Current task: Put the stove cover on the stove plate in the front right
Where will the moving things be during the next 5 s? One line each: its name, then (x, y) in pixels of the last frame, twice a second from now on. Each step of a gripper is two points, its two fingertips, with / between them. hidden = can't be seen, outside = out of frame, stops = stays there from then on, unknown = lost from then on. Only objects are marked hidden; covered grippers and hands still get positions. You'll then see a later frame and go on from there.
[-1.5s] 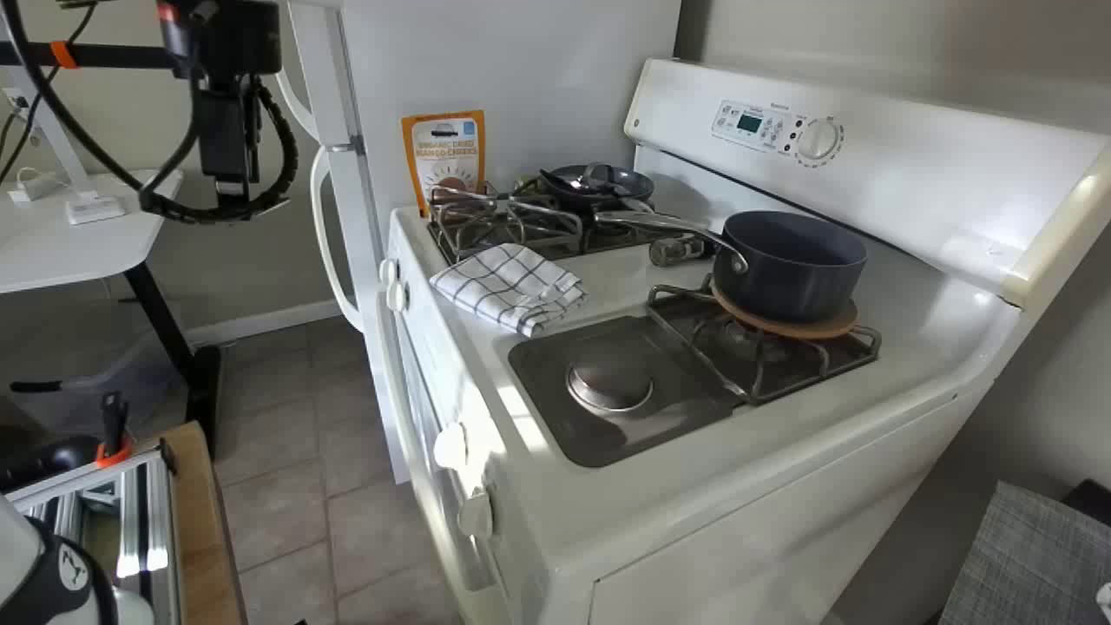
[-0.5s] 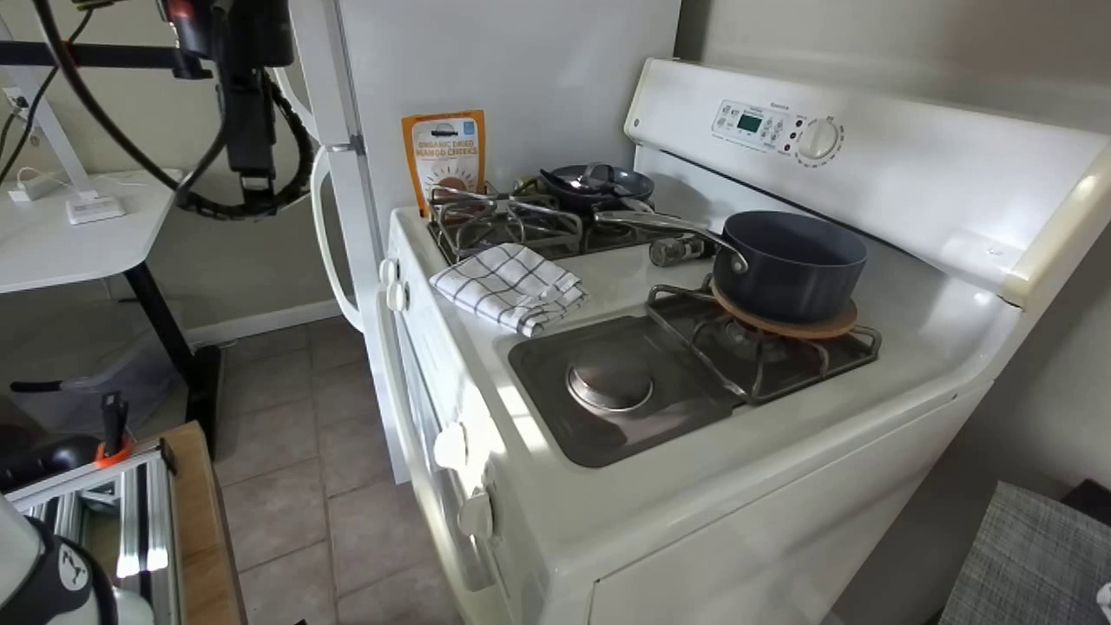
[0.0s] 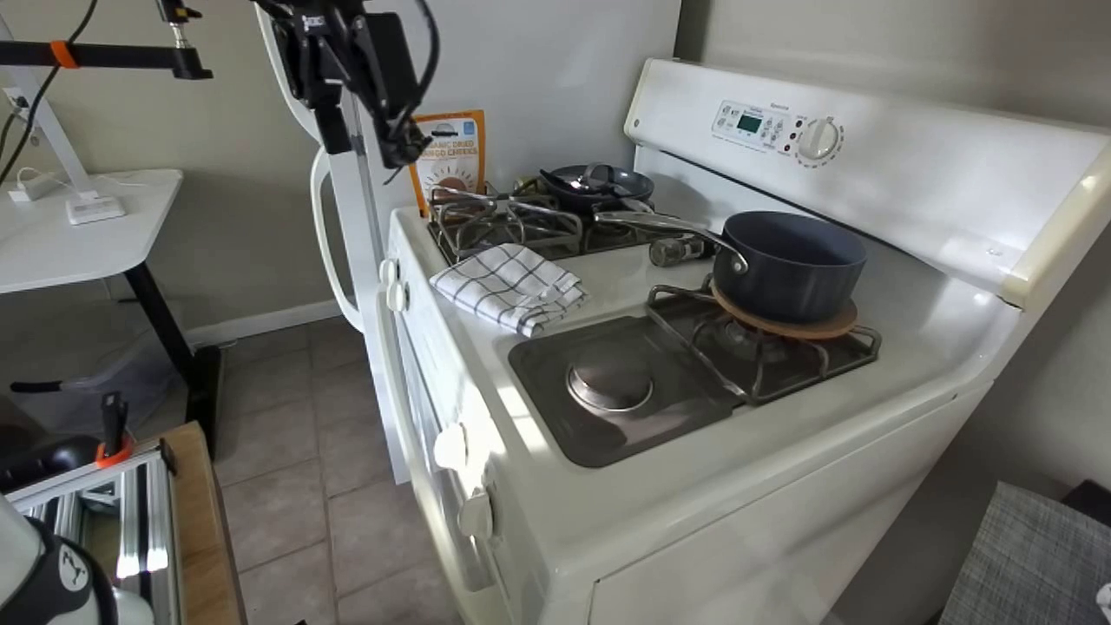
gripper: (399, 169)/(344, 157) (507, 100)/(425, 101) (517, 96)/(435, 99) (576, 78)/(498, 99) (567, 108)/(493, 120) (527, 164)/(461, 162) (530, 181)/(466, 179) (538, 204)/(482, 203) (518, 197)/(465, 195) (523, 200)/(469, 198) (534, 215)/(481, 214)

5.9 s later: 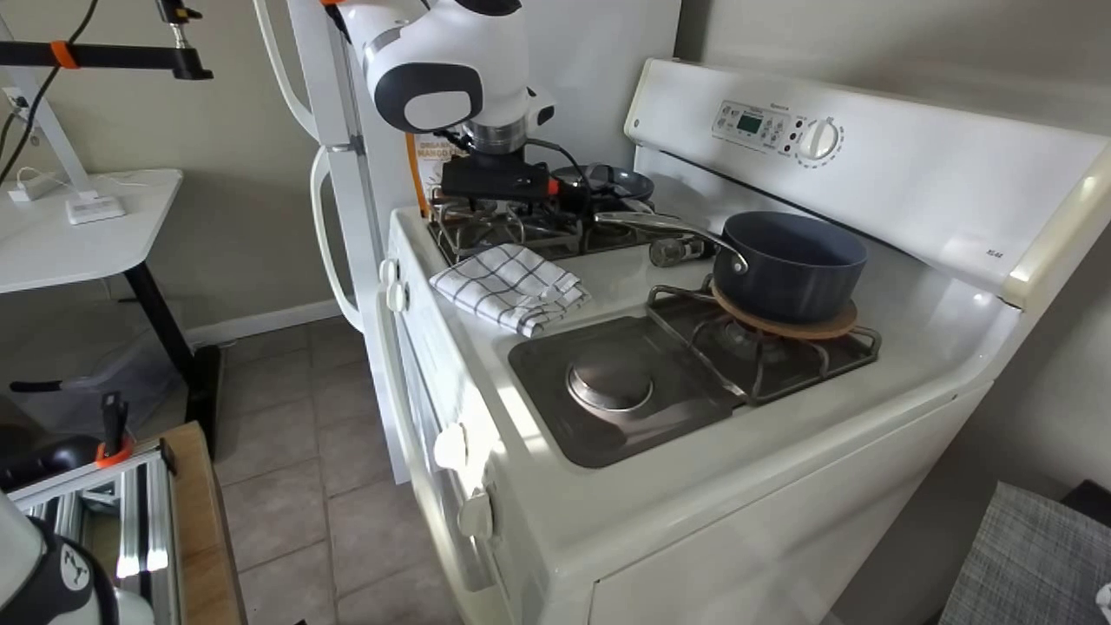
metal stove grate: (500, 214) (500, 214) (500, 214) (500, 214) (503, 213) (504, 205) (503, 190) (505, 183) (502, 188) (466, 191) (470, 226)
gripper: (527, 213)/(474, 209) (520, 226)/(467, 219) (523, 229)/(471, 222) (511, 232)/(483, 228) (507, 236)/(497, 235) (503, 234)/(503, 234) (495, 207)/(495, 207) (513, 207)/(513, 207) (510, 221)/(510, 221) (461, 216)/(461, 216) (458, 251)/(458, 251)

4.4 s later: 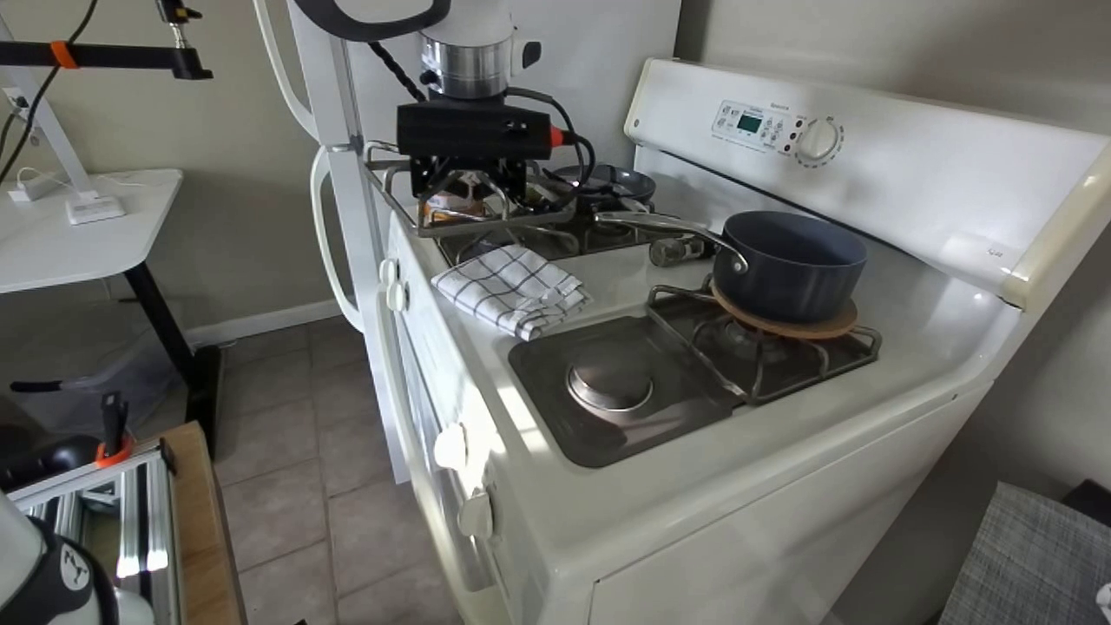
metal stove grate: (465, 184) (470, 219) (478, 252) (501, 286) (535, 323) (569, 335) (596, 345) (606, 353) (616, 363) (619, 370) (620, 374)
gripper: (472, 217)/(472, 217) (452, 238)/(452, 238) (480, 291)/(480, 291) (494, 328)/(494, 328) (517, 374)/(517, 374) (537, 387)/(537, 387) (590, 391)/(590, 391) (603, 392)/(603, 392) (612, 398)/(612, 398) (620, 403)/(620, 403) (621, 411)/(621, 411)

